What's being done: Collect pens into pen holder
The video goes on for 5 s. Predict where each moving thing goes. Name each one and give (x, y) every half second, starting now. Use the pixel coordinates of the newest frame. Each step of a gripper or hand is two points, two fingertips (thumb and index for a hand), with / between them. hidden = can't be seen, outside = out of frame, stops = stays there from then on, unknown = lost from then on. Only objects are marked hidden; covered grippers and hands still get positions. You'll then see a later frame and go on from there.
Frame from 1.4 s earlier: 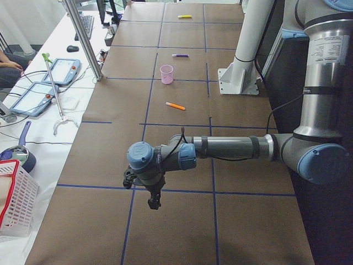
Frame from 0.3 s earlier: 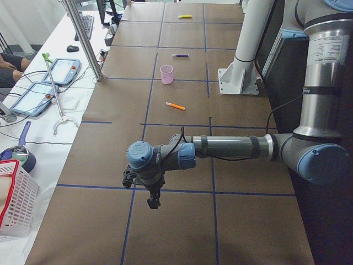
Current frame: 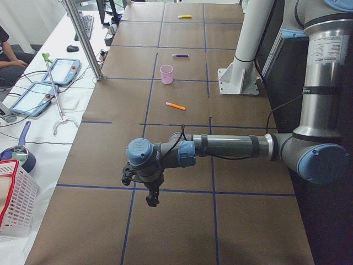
robot's left gripper: (158, 203)/(162, 183) (151, 188)/(157, 170) (146, 160)/(153, 145) (148, 147)/(154, 134) (149, 145)/(157, 132) (149, 145)/(157, 132) (149, 144)/(156, 131) (151, 144)/(158, 131) (154, 150)/(160, 137) (157, 152)/(164, 139) (158, 152)/(165, 140)
robot's right gripper: (180, 2)/outside (183, 3)/outside (186, 6)/(184, 1) (188, 9)/(186, 4) (184, 13)/(182, 8) (181, 19)/(179, 14) stops

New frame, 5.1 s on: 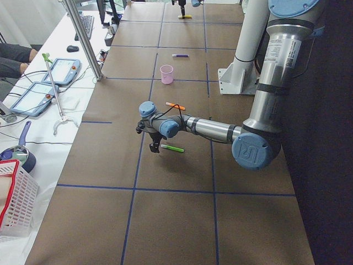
green pen: (172, 148) (172, 149) (172, 150) (168, 145) (161, 136) (156, 129) hidden hidden hidden hidden (160, 61)
robot's left gripper: (158, 152)/(165, 140) (159, 152)/(165, 142) (161, 149)/(163, 146) (162, 147)/(163, 145) (156, 140)/(157, 138) (143, 118)/(145, 117) (136, 86)/(137, 84) (143, 67)/(144, 65) (152, 53)/(153, 51) (152, 54)/(153, 52) (155, 59)/(156, 58)

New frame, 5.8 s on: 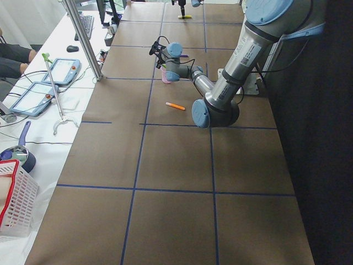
yellow pen: (185, 17) (185, 17) (185, 17) (185, 17) (185, 17) (184, 17) (178, 13) (172, 10) (168, 13) (165, 16) (162, 19)
hand on the right: outside outside outside outside outside (23, 39)/(26, 40) (20, 39)/(23, 42) (17, 40)/(19, 43) (13, 41)/(16, 43) (10, 41)/(13, 43) (7, 42)/(9, 44)
robot's left gripper: (157, 64)/(158, 61) (154, 67)/(160, 56) (144, 72)/(149, 61) (138, 79)/(142, 66) (139, 81)/(143, 68) (139, 82)/(143, 69) (144, 90)/(149, 78) (159, 96)/(166, 86) (170, 101)/(177, 93) (171, 107)/(178, 98) (170, 109)/(177, 101)
robot's right gripper: (183, 20)/(182, 15) (183, 20)/(182, 15) (183, 20)/(182, 15) (183, 20)/(182, 16) (183, 19)/(182, 18) (181, 19)/(181, 18) (175, 16)/(175, 15) (167, 11)/(167, 10) (160, 12)/(159, 12) (158, 19)/(157, 19) (160, 21)/(159, 21)

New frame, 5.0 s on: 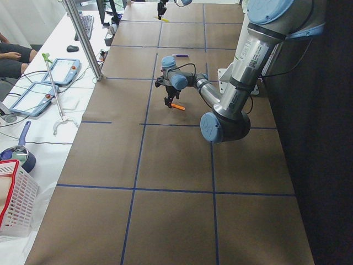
yellow pen: (162, 19) (162, 26) (163, 36) (162, 46) (162, 54) (162, 60) hidden hidden hidden hidden hidden
robot's right gripper: (160, 21)/(159, 20) (159, 26)/(158, 26) (160, 39)/(159, 38) (159, 47)/(158, 46) (157, 54)/(156, 53) (158, 61)/(157, 60) (161, 65)/(160, 64) (162, 65)/(160, 63) (162, 64)/(159, 59) (163, 61)/(160, 55) (163, 52)/(161, 46)

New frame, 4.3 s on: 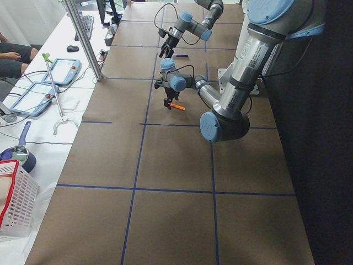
orange pen: (175, 106) (175, 106) (174, 106) (174, 106) (163, 94) (159, 83) (155, 73) (152, 66) (151, 62) (152, 58) (153, 55)
hand on the right: (7, 42)/(10, 44) (7, 42)/(10, 44) (7, 42)/(10, 44) (7, 42)/(10, 44) (8, 42)/(11, 44) (9, 42)/(12, 44) (10, 42)/(13, 44) (11, 43)/(14, 44) (11, 43)/(15, 44) (14, 43)/(18, 44) (17, 43)/(21, 45)
robot's left gripper: (170, 109)/(176, 101) (170, 109)/(176, 102) (171, 108)/(174, 105) (171, 107)/(172, 105) (161, 97)/(162, 95) (151, 78)/(153, 77) (148, 69)/(149, 67) (146, 64)/(147, 62) (145, 61)/(146, 59) (147, 54)/(148, 52) (148, 54)/(149, 52)
robot's right gripper: (163, 64)/(159, 58) (163, 56)/(161, 50) (163, 48)/(161, 42) (163, 47)/(162, 41) (168, 50)/(166, 44) (171, 53)/(171, 46) (172, 52)/(173, 45) (175, 56)/(175, 49) (177, 59)/(177, 53) stops

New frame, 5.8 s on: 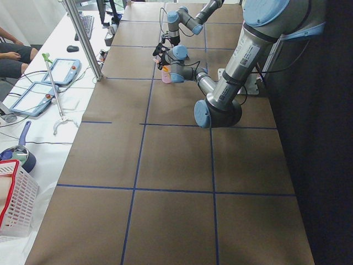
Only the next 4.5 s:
orange pen: (163, 66) (163, 67) (165, 69) (168, 72) hidden hidden hidden hidden (168, 72) (168, 72)
purple pen: hidden hidden hidden hidden hidden hidden (179, 55) (175, 52) (170, 49) (164, 44)
hand on the left: (18, 54)/(21, 56) (10, 45)/(12, 50) outside outside outside outside (12, 34)/(15, 36) (12, 35)/(16, 37) (13, 36)/(17, 38) (23, 38)/(26, 38)
hand on the right: (19, 44)/(23, 45) (26, 45)/(31, 47) (24, 44)/(28, 47) (21, 44)/(25, 46) (26, 46)/(30, 48) (32, 48)/(36, 49) (37, 49)/(41, 50) (37, 48)/(41, 49) (38, 47)/(42, 48) (42, 45)/(45, 45)
robot's left gripper: (158, 65)/(159, 63) (158, 66)/(160, 64) (157, 68)/(161, 60) (156, 68)/(161, 57) (150, 69)/(155, 58) (143, 74)/(147, 62) (134, 77)/(137, 63) (123, 92)/(128, 77) (111, 125)/(120, 110) (106, 166)/(117, 149)
robot's right gripper: (177, 59)/(177, 53) (176, 59)/(177, 53) (176, 59)/(176, 52) (176, 59)/(176, 53) (176, 59)/(176, 54) (176, 58)/(176, 56) (176, 58)/(176, 57) (173, 55)/(173, 54) (166, 50)/(166, 49) (158, 44)/(158, 43)

